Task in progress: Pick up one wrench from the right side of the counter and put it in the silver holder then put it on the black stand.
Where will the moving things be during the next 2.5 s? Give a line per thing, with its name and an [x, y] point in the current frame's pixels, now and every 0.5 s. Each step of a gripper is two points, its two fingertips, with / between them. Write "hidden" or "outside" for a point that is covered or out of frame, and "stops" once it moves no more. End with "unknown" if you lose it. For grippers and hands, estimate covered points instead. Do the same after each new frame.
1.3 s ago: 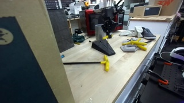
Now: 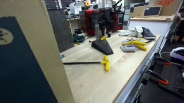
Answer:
gripper: [103, 36]/[109, 37] [100, 30]/[108, 32] [98, 26]/[105, 29] [99, 22]/[102, 26] [103, 18]/[101, 22] [104, 16]/[99, 21]

